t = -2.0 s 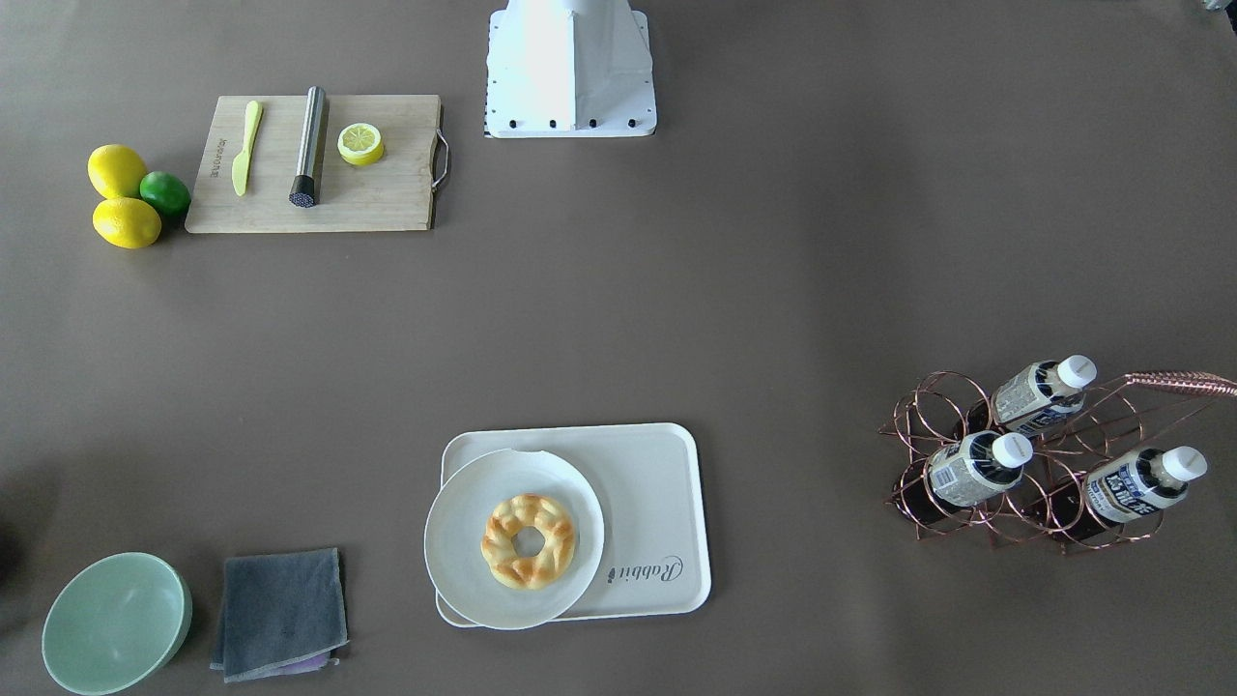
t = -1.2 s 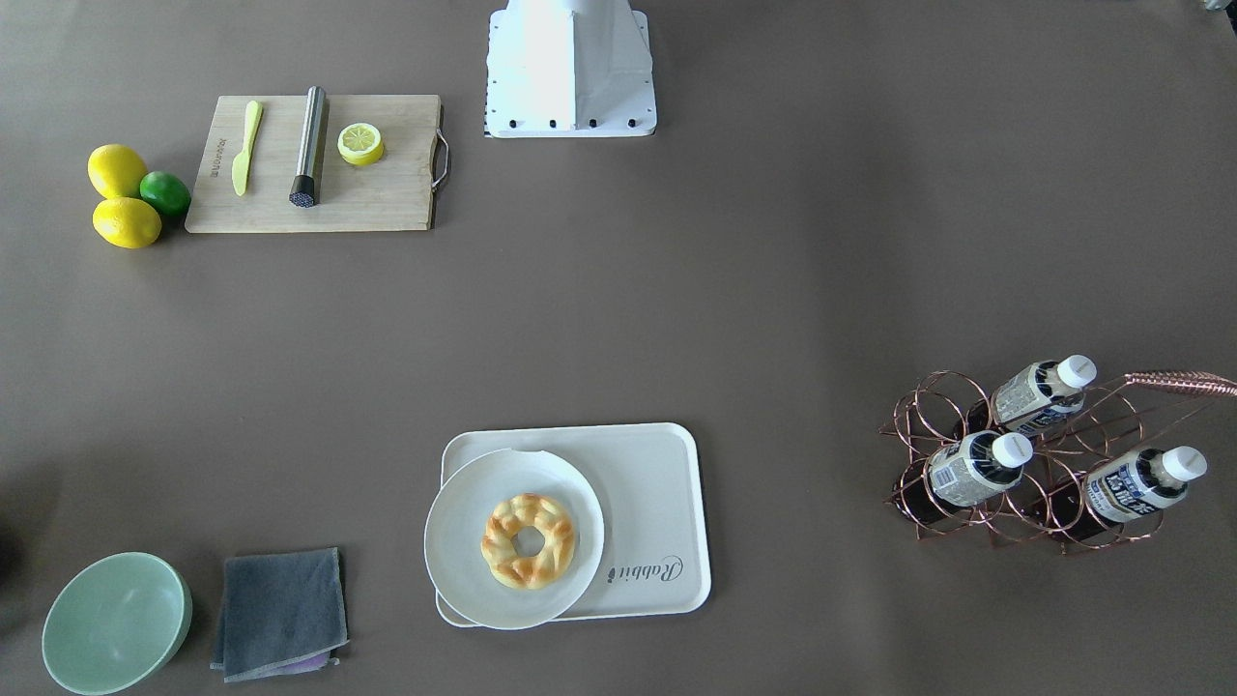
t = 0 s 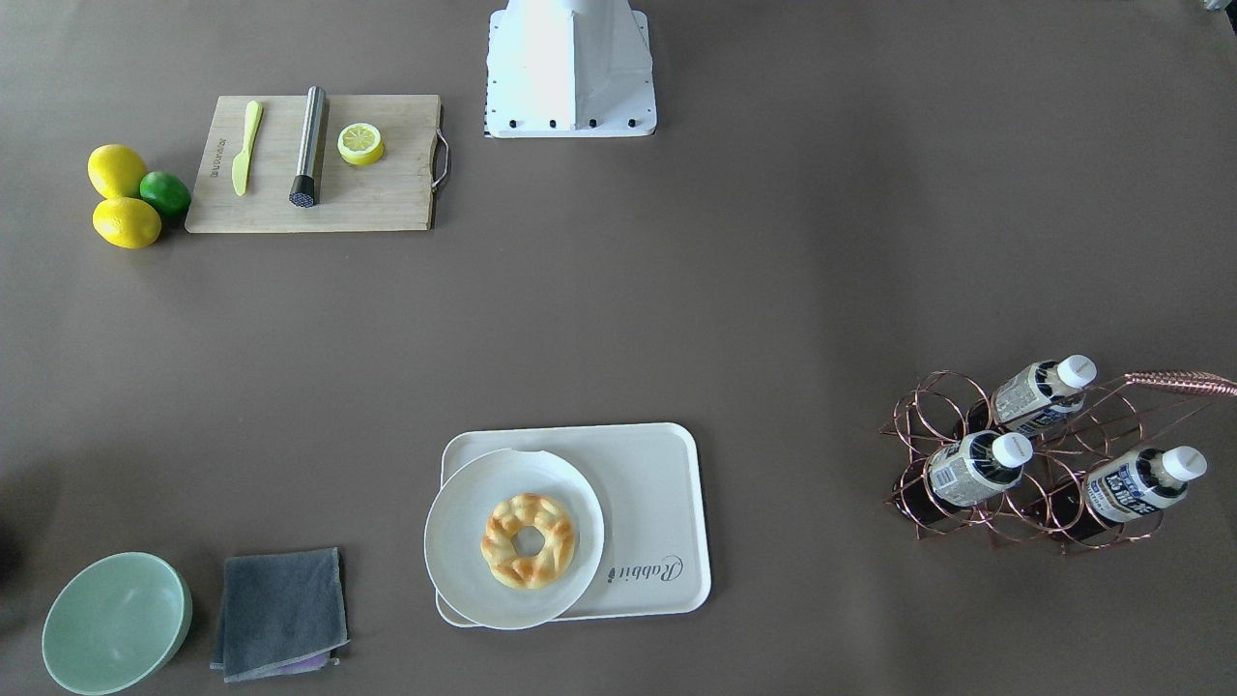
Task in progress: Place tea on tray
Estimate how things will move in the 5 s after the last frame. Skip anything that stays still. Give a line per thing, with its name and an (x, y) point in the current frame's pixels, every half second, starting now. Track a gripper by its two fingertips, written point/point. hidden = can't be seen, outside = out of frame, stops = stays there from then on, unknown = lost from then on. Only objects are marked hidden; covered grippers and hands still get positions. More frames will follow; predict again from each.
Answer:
robot's left gripper: outside outside outside outside outside outside (1222, 278)/(1135, 260) (1114, 345)/(1030, 329) (1107, 372)/(1024, 356) (1108, 369)/(1030, 355) (1097, 374)/(1038, 363)

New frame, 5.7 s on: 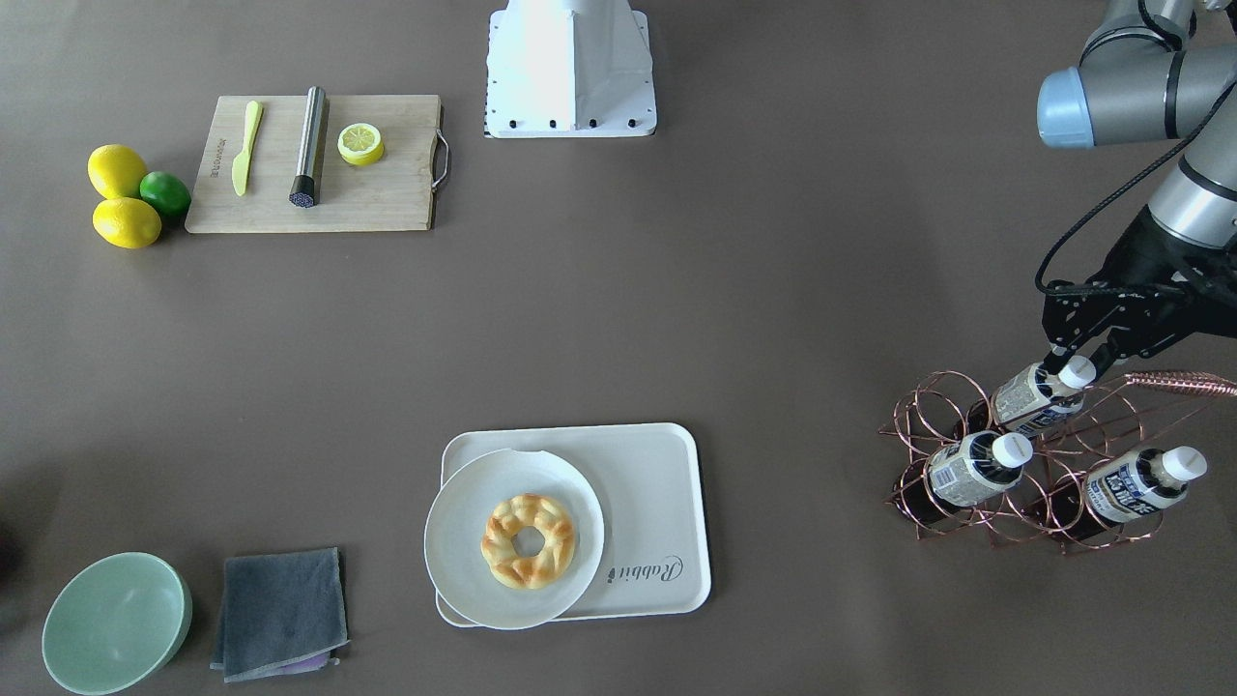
tea bottle with white cap: (1023, 402) (1036, 405) (1052, 372) (1070, 322) (979, 294) (800, 284) (678, 275) (633, 267) (599, 261) (590, 261) (583, 261)
robot's left gripper: (1087, 377)/(1047, 370) (1095, 383)/(1065, 377) (1144, 359)/(1111, 354) (1187, 288)/(1151, 282) (1082, 218)/(1047, 212) (812, 234)/(780, 230) (678, 228)/(648, 224) (630, 216)/(601, 211) (609, 221)/(581, 217) (597, 223)/(569, 219) (593, 219)/(565, 215)

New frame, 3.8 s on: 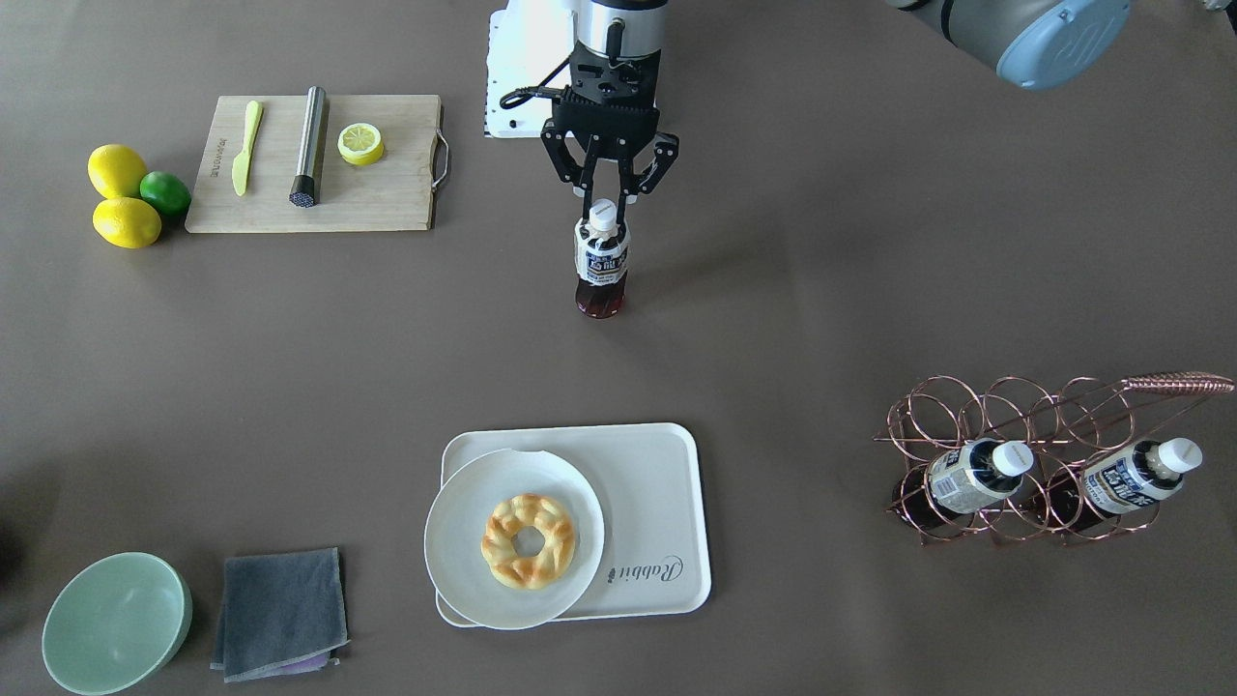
tea bottle with white cap: (601, 261) (593, 261) (585, 261) (578, 259) (572, 258) stops
robot's left gripper: (614, 220)/(586, 216) (600, 223)/(572, 219) (594, 220)/(566, 216) (594, 213)/(557, 207) (643, 203)/(561, 191) (825, 214)/(734, 200) (1033, 231)/(931, 207) (1075, 234)/(970, 210) (1087, 234)/(986, 208) stops
robot's right gripper: outside outside outside outside outside (199, 217)/(112, 240) (473, 179)/(396, 206) (571, 180)/(506, 203) (586, 202)/(527, 223) (584, 205)/(532, 223) (572, 213)/(547, 221)

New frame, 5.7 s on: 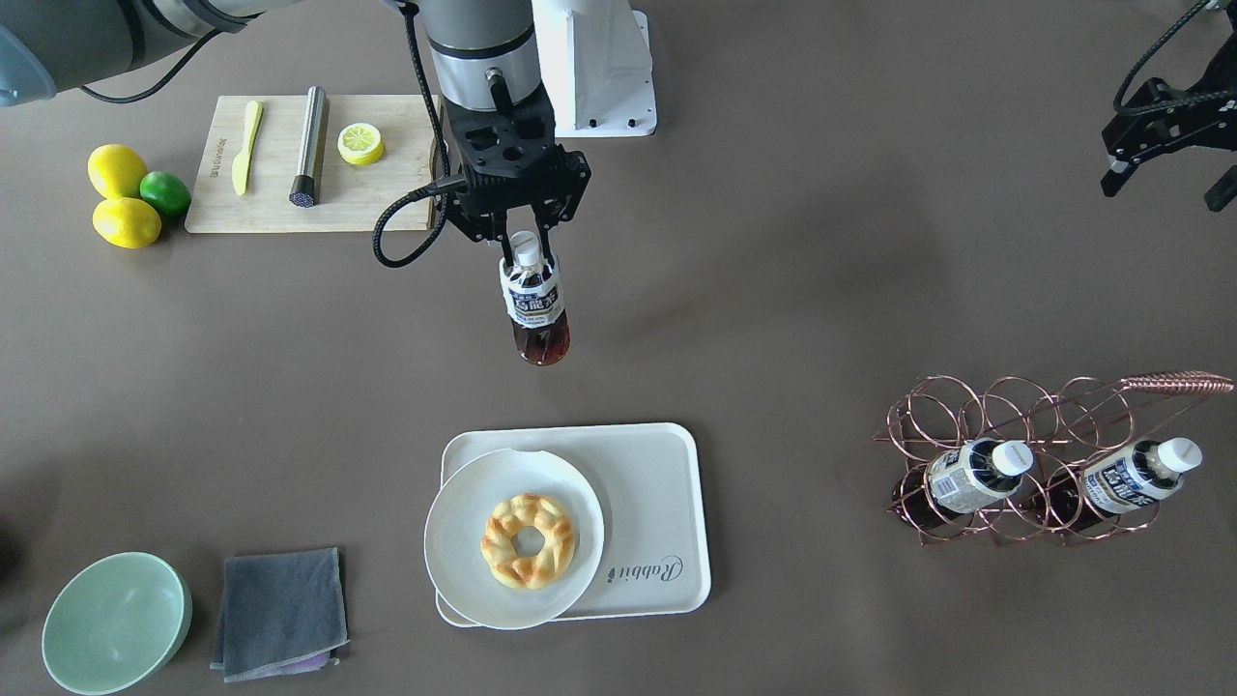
tea bottle with white cap: (535, 302) (580, 372) (624, 442) (655, 489) stops
robot's left gripper: (1209, 205)/(1112, 191) outside/(1181, 170) outside/(1202, 137) outside/(1203, 131) outside/(1202, 133) outside/(1199, 139) outside/(1218, 141) outside outside outside outside
robot's right gripper: (536, 253)/(506, 260) (603, 356)/(569, 361) (666, 445)/(632, 448) (673, 465)/(640, 468) (675, 471)/(642, 474) (704, 461)/(618, 470) (557, 428)/(456, 441) (130, 366)/(11, 395) outside outside outside

